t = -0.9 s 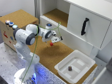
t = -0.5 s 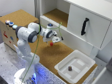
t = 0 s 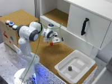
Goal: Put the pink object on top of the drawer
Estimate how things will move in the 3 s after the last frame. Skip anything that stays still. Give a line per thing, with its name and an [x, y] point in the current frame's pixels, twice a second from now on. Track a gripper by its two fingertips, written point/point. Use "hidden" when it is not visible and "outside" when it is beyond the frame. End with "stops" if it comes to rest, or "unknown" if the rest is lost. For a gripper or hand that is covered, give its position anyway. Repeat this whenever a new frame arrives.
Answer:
small pink-red block: [51, 44] [52, 44] [49, 38] [42, 31] hidden hidden hidden
gripper: [54, 42]/[49, 43] [53, 42]/[51, 42] [51, 36]/[49, 36] [44, 29]/[42, 29] [37, 22]/[34, 22] [31, 18]/[29, 18] [28, 18]/[26, 19]

